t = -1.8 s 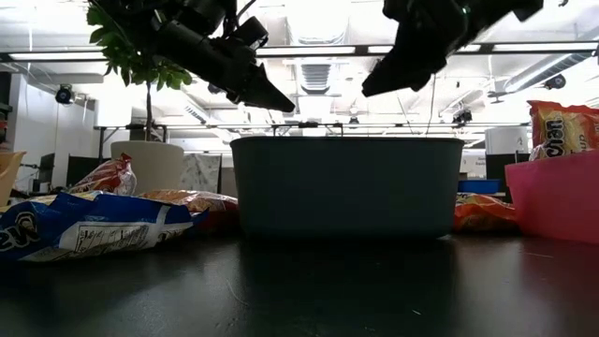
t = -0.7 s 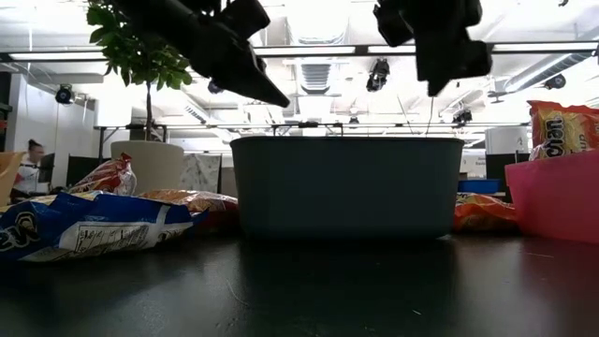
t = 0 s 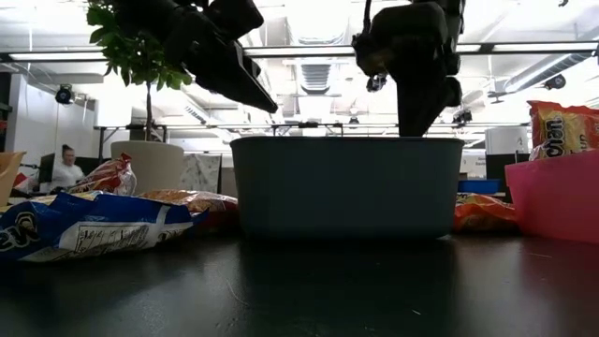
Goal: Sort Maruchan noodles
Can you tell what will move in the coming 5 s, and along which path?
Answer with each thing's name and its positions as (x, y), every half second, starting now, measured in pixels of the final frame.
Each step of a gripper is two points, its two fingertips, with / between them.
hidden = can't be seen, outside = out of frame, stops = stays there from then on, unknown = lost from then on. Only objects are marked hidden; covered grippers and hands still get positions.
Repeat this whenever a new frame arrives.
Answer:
left gripper: (277, 108)/(273, 112) (276, 114)/(272, 118) (277, 114)/(273, 118) (276, 116)/(273, 119) (277, 116)/(273, 119) (277, 115)/(273, 119) (279, 113)/(275, 117) (281, 107)/(277, 112) (282, 98)/(278, 103) (282, 80)/(279, 86) (282, 64)/(279, 71)
right gripper: (402, 154)/(408, 148) (398, 157)/(403, 152) (392, 157)/(398, 152) (387, 159)/(395, 153) (384, 172)/(396, 167) (383, 189)/(398, 183) (395, 168)/(405, 163) (399, 139)/(408, 139) (376, 147)/(400, 149) (370, 177)/(398, 172) (381, 173)/(390, 168)

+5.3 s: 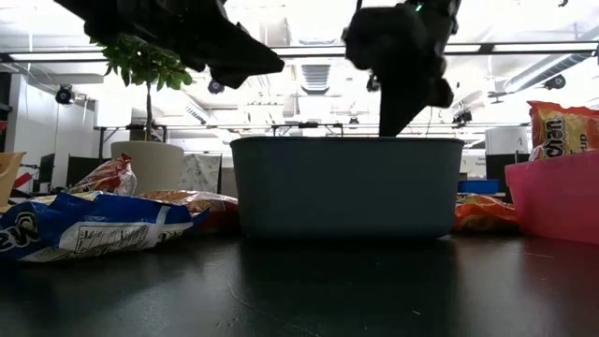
blue and yellow Maruchan packet: hidden hidden hidden hidden hidden hidden hidden hidden (368, 139) (371, 130) (372, 122)
left gripper: (284, 64)/(281, 70) (314, 81)/(312, 91) (340, 91)/(336, 105) (359, 114)/(353, 128) (373, 143)/(366, 156) (373, 163)/(363, 175) (365, 170)/(357, 179) (367, 137)/(361, 143) (376, 104)/(370, 110) (378, 93)/(372, 100) (374, 77)/(369, 85)
right gripper: (381, 144)/(387, 140) (409, 121)/(415, 123) (384, 77)/(388, 83) (378, 71)/(381, 78) (380, 79)/(383, 85) (380, 79)/(383, 85) (377, 80)/(381, 87) (372, 74)/(378, 85) (381, 79)/(392, 96) (386, 93)/(413, 114) (370, 98)/(402, 104)

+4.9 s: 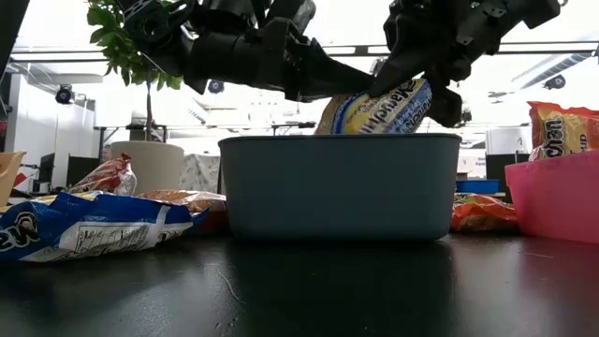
gray-blue plastic bin: (340, 186) (340, 186) (340, 186) (340, 186) (340, 186) (350, 187) (363, 187) stops
blue and yellow Maruchan packet: (372, 123) (375, 121) (367, 113) (378, 114) (391, 103) (404, 116) (418, 136) (421, 140) stops
left gripper: (376, 80)/(371, 88) (363, 65)/(360, 73) (290, 48)/(295, 64) (265, 67)/(273, 83) (270, 80)/(276, 93) (282, 88)/(286, 101) (296, 97)/(298, 109) (275, 115)/(275, 124) (246, 135)/(243, 141) (216, 155)/(212, 157) (190, 173)/(195, 167)
right gripper: (370, 95)/(402, 104) (371, 106)/(398, 105) (364, 100)/(390, 98) (371, 99)/(398, 95) (377, 89)/(404, 83) (388, 115)/(410, 107) (400, 150)/(417, 141) (392, 117)/(406, 111) (379, 66)/(390, 65) (366, 15)/(374, 19) (375, 43)/(382, 37)

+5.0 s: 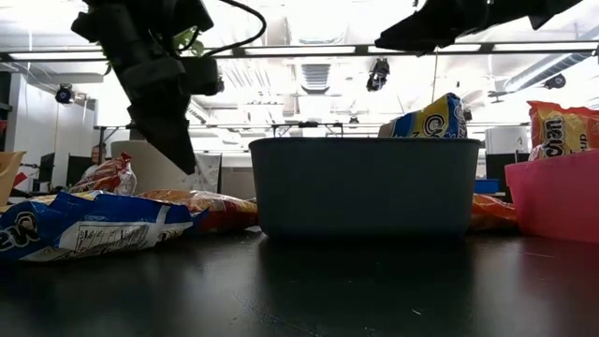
red and yellow Maruchan packet: (191, 211) (191, 211) (193, 210) (194, 207) (194, 204) (194, 203) (194, 202) (183, 186) (189, 150) (188, 141) (185, 144)
left gripper: (190, 173)/(195, 167) (179, 185)/(184, 182) (180, 199)/(186, 190) (168, 203)/(177, 193) (159, 205)/(171, 194) (157, 206)/(169, 194) (165, 199)/(173, 191) (180, 170)/(186, 164) (194, 129)/(200, 124) (194, 119)/(199, 114) (190, 122)/(195, 117)
right gripper: (375, 43)/(382, 37) (374, 41)/(382, 33) (374, 41)/(382, 33) (374, 41)/(382, 33) (374, 40)/(382, 32) (373, 40)/(382, 32) (373, 39)/(381, 31) (373, 39)/(381, 31) (375, 35)/(383, 26) stops

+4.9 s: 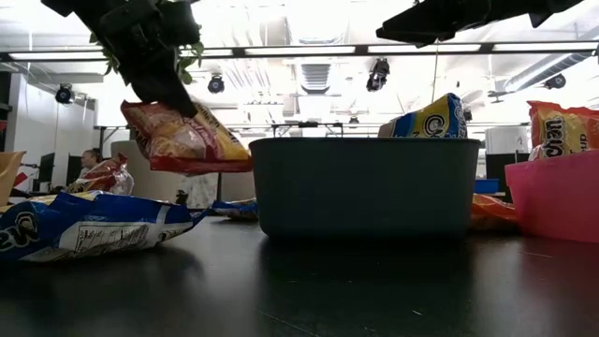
red and yellow Maruchan packet: (185, 139) (184, 162) (182, 185) (181, 208) (182, 207) (188, 205) (194, 204) (194, 204) (194, 204) (192, 193) (189, 164)
left gripper: (191, 117)/(197, 112) (185, 142)/(190, 137) (178, 168)/(184, 162) (172, 193)/(178, 186) (173, 202)/(179, 196) (183, 162)/(188, 158) (192, 135)/(197, 131) (191, 157)/(196, 152) (190, 179)/(194, 174) (189, 179)/(194, 173) (189, 148)/(194, 141)

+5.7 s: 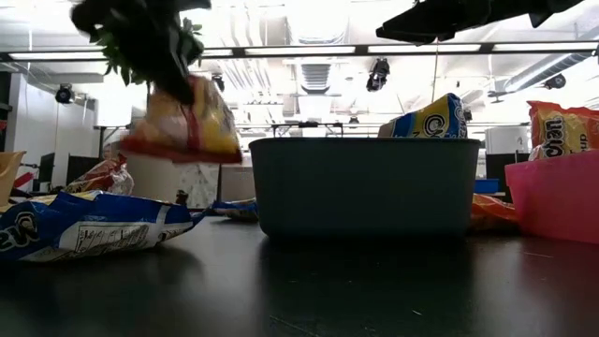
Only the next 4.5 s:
red and yellow Maruchan packet: (184, 124) (62, 51) hidden hidden hidden hidden hidden hidden hidden hidden
left gripper: (189, 105)/(195, 95) (63, 21)/(70, 16) outside outside outside outside outside outside outside outside

